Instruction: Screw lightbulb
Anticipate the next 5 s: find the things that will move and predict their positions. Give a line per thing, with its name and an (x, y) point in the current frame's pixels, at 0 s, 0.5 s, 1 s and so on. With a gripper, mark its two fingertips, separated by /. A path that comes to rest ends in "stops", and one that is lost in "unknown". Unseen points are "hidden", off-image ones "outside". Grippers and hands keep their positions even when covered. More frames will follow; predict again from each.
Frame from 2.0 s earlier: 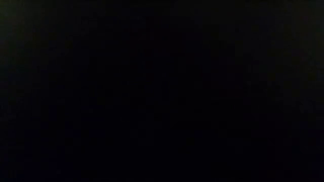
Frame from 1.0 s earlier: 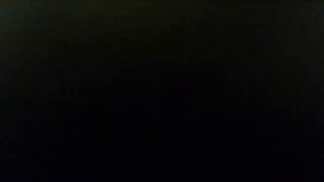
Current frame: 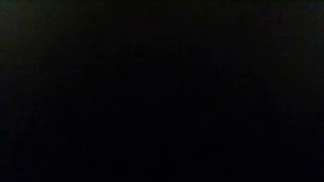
red desk lamp with black cord: (162, 91) (213, 73) (222, 70) (222, 70) (222, 70) (160, 74) (104, 82) (94, 83) (93, 84) (89, 84) (86, 85)
gold cylindrical cage lamp: hidden (57, 103) (58, 103) (52, 103) (43, 102) (35, 102) hidden hidden hidden hidden hidden
left gripper: outside (79, 67)/(90, 65) (79, 49)/(85, 48) (96, 22)/(100, 20) (98, 17)/(102, 15) outside outside outside (146, 23)/(150, 20) (136, 56)/(136, 53) (126, 89)/(123, 86)
right gripper: outside outside outside outside (273, 68)/(276, 71) (190, 72)/(192, 75) (115, 61)/(117, 63) (147, 73)/(149, 74) (190, 88)/(193, 89) (184, 93)/(187, 94) (178, 99)/(182, 99)

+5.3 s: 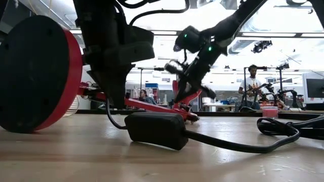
red desk lamp with black cord: (84, 86) (107, 94) (125, 98) (139, 99) (154, 101) (153, 101) (143, 101) (132, 101) (121, 101) (114, 101) (114, 101)
white lightbulb: hidden (210, 89) (220, 88) (237, 85) (254, 82) (255, 81) (246, 81) (236, 80) (226, 79) (219, 78) (219, 78)
gold cylindrical cage lamp: (55, 103) (49, 103) (49, 103) (54, 103) (59, 103) (56, 103) (49, 103) (44, 103) (51, 103) (55, 103) (57, 103)
left gripper: (120, 109)/(114, 106) (96, 108)/(99, 104) (102, 94)/(106, 90) (128, 71)/(129, 68) (155, 47)/(152, 45) (169, 43)/(165, 42) (175, 52)/(171, 51) (182, 57)/(180, 56) (197, 45)/(198, 43) (210, 50)/(213, 47) (216, 70)/(218, 67)
right gripper: (175, 102)/(178, 102) (182, 106)/(186, 106) (195, 98)/(199, 98) (213, 83)/(216, 83) (231, 68)/(233, 67) (242, 66)/(245, 65) (249, 73)/(252, 73) (252, 77)/(255, 78) (236, 67)/(239, 68) (225, 61)/(228, 62) (220, 61)/(223, 63)

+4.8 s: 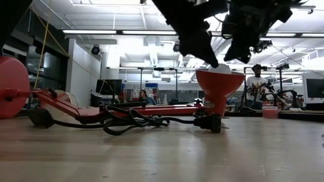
red desk lamp with black cord: (114, 101) (114, 101) (111, 101) (107, 100) (104, 100) stops
white lightbulb: (219, 78) (219, 78) (213, 81) (207, 83) (201, 86) stops
gold cylindrical cage lamp: (56, 103) (59, 103) (59, 103) (59, 103) (59, 103) (61, 103) stops
left gripper: (215, 68)/(218, 65) (218, 74)/(220, 71) (207, 75)/(209, 72) (196, 75)/(197, 73) (185, 76)/(186, 74) (158, 71)/(160, 68) (144, 72)/(146, 69) (151, 72)/(153, 70) (155, 70)/(157, 68) (154, 70)/(157, 68) (154, 75)/(156, 73)
right gripper: (224, 60)/(226, 61) (214, 63)/(217, 65) (215, 61)/(218, 63) (217, 59)/(220, 61) (218, 57)/(221, 60) (211, 60)/(214, 64) (202, 66)/(205, 69) (198, 68)/(200, 70) (203, 69)/(207, 70) (207, 71)/(210, 72) (202, 73)/(206, 78)

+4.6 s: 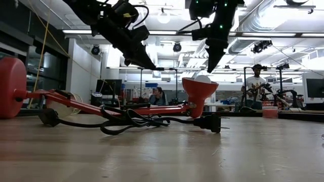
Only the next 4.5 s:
left gripper: (154, 70)/(156, 68) (154, 76)/(156, 74) (156, 82)/(159, 79) (144, 87)/(147, 84) (130, 90)/(131, 87) (125, 112)/(120, 109) (126, 112)/(124, 110) stops
right gripper: (208, 72)/(210, 73) (201, 74)/(205, 79) (199, 81)/(208, 85) (199, 81)/(207, 85) (199, 81)/(207, 85) (199, 81)/(207, 85) (210, 81)/(200, 85) (212, 84)/(193, 82) (212, 85)/(195, 81) (212, 85)/(197, 81)

